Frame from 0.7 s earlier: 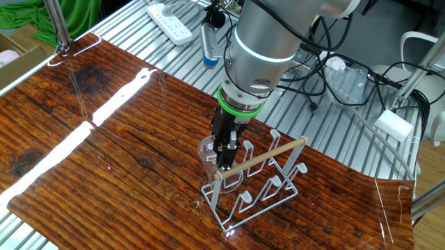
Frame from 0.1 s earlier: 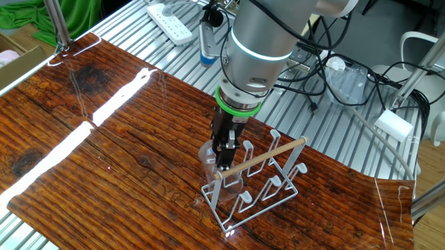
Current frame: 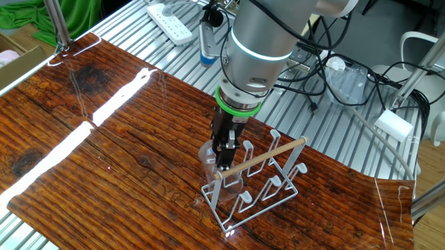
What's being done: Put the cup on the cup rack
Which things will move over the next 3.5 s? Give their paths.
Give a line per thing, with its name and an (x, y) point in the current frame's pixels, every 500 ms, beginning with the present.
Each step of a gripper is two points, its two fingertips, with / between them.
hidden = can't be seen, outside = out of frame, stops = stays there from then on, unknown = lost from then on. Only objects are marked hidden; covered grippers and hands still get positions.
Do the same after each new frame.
robot gripper: (222, 172)/(217, 149) (223, 170)/(216, 146) (223, 165)/(215, 141) (222, 157)/(212, 134) (218, 148)/(203, 125) (212, 139)/(189, 115) (210, 134)/(182, 110) (212, 133)/(177, 110)

